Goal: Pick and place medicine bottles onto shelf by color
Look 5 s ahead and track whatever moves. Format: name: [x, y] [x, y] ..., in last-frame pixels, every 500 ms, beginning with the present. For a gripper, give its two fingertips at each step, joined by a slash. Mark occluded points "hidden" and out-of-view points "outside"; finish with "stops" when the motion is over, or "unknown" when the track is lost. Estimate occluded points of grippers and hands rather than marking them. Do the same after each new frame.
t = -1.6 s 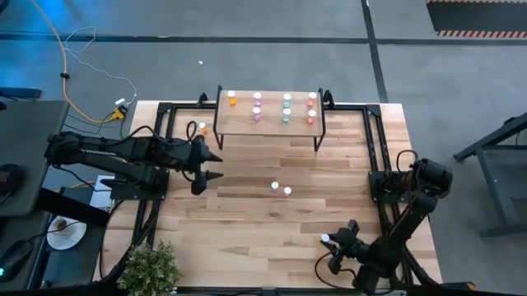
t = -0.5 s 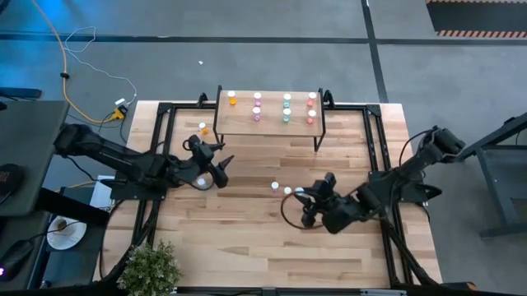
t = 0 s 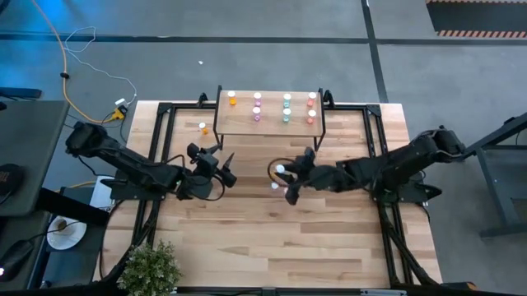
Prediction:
orange medicine bottle: [278, 172] [273, 160] [268, 150] [265, 153] [261, 156] stops
robot's left gripper: [223, 144]/[234, 153] [229, 148]/[240, 156] [241, 153]/[249, 164] [250, 153]/[257, 166] [252, 153]/[259, 166] [253, 152]/[259, 165] [256, 148]/[262, 160] [261, 147]/[266, 160] [262, 150]/[266, 159] stops
robot's right gripper: [275, 172]/[278, 168] [268, 155]/[270, 151] [267, 151]/[268, 146] [263, 154]/[264, 149] [259, 156]/[260, 152] [257, 159]/[258, 154] stops

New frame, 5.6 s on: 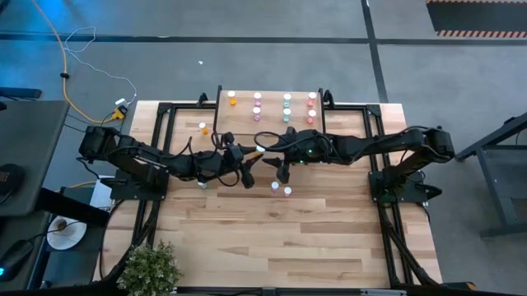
orange medicine bottle: [258, 151] [251, 142] [243, 131] [234, 119] [236, 115] [235, 119] [232, 122] [232, 122] stops
robot's left gripper: [261, 149]/[264, 154] [253, 143]/[256, 147] [236, 130]/[240, 134] [236, 117]/[239, 120] [239, 112]/[242, 116] [237, 115]/[241, 118] [232, 120]/[237, 122] [231, 120]/[237, 121] [232, 116]/[237, 117] stops
robot's right gripper: [263, 160]/[265, 150] [270, 155]/[273, 146] [275, 152]/[277, 142] stops

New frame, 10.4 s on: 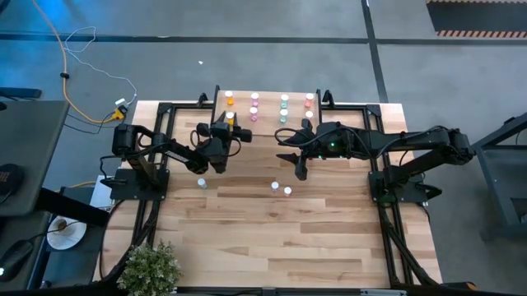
robot's left gripper: [226, 111]/[235, 112] [229, 108]/[238, 110] [227, 107]/[237, 108] [224, 103]/[233, 104] [218, 102]/[228, 106] [232, 129]/[240, 137] [244, 159]/[247, 169] [241, 145]/[244, 154] [233, 128]/[236, 137] [234, 128]/[236, 137] [233, 124]/[236, 132]
robot's right gripper: [277, 155]/[279, 145] [277, 155]/[279, 145] [277, 155]/[279, 145] [277, 155]/[279, 145] [277, 155]/[279, 145] [279, 157]/[281, 147] [279, 156]/[281, 146] [285, 145]/[288, 135] [300, 125]/[304, 116] [313, 121]/[317, 112] [313, 122]/[317, 112]

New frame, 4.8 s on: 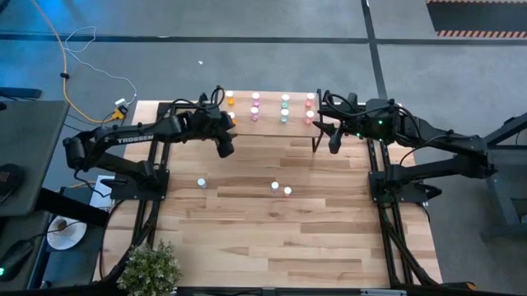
robot's left gripper: [234, 126]/[237, 134] [232, 121]/[235, 130] [231, 118]/[235, 126] [233, 121]/[236, 129] [234, 131]/[236, 140] [228, 157]/[228, 167] [225, 173]/[225, 182] [225, 180]/[225, 190] [226, 183]/[226, 193] [226, 184]/[226, 194] [222, 182]/[222, 192]
robot's right gripper: [313, 122]/[317, 112] [313, 122]/[317, 113] [313, 122]/[317, 113] [313, 124]/[318, 115] [316, 143]/[320, 135] [312, 167]/[316, 160] [312, 185]/[315, 178] [311, 197]/[314, 189] [305, 198]/[308, 190] stops

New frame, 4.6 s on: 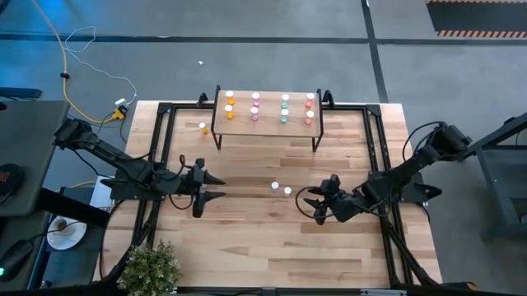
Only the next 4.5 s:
red medicine bottle: [287, 192] [287, 192] [287, 192] [287, 192] [287, 192] [287, 192] [287, 191] [288, 189] [288, 187] [294, 174]
robot's right gripper: [303, 199]/[307, 191] [303, 200]/[307, 192] [303, 201]/[307, 190] [296, 201]/[301, 190] [289, 198]/[295, 188] [286, 196]/[292, 186] [284, 193]/[290, 184] [284, 191]/[287, 186] [284, 190]/[286, 186] [289, 177]/[292, 172]

